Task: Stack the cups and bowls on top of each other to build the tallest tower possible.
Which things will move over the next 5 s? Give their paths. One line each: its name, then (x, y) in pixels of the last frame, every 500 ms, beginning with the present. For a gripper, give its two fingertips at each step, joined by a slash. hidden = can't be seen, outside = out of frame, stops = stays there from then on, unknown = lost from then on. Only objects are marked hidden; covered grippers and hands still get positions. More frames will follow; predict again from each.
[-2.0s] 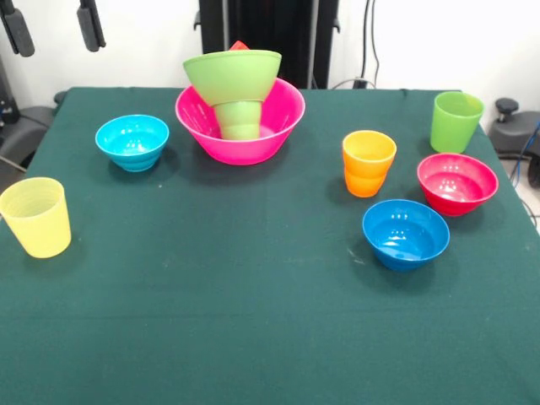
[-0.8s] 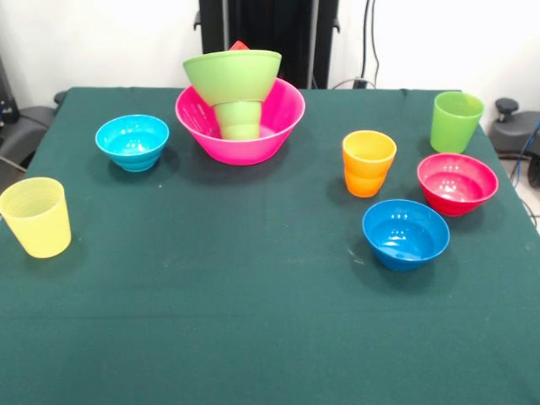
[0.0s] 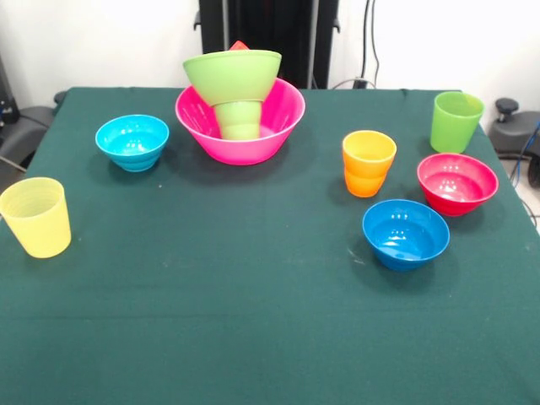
robot gripper: outside outside outside (74, 65)/(126, 62) (137, 111)/(181, 102) (152, 125)/(193, 114) (159, 131)/(200, 120) (157, 138)/(199, 126) (130, 132)/(173, 121) (78, 108)/(125, 100) (28, 72)/(77, 68)

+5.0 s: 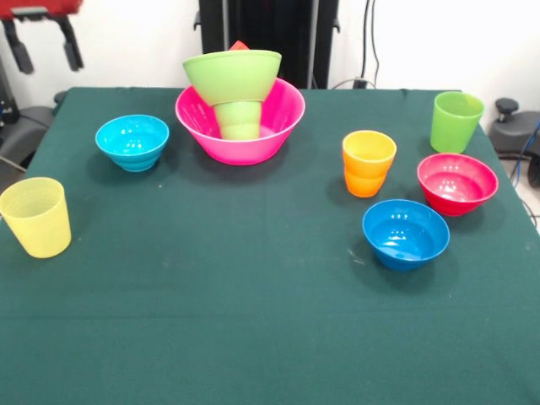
robot gripper: (28, 72)/(77, 68) (4, 30)/(51, 28) outside outside outside outside outside outside outside outside outside

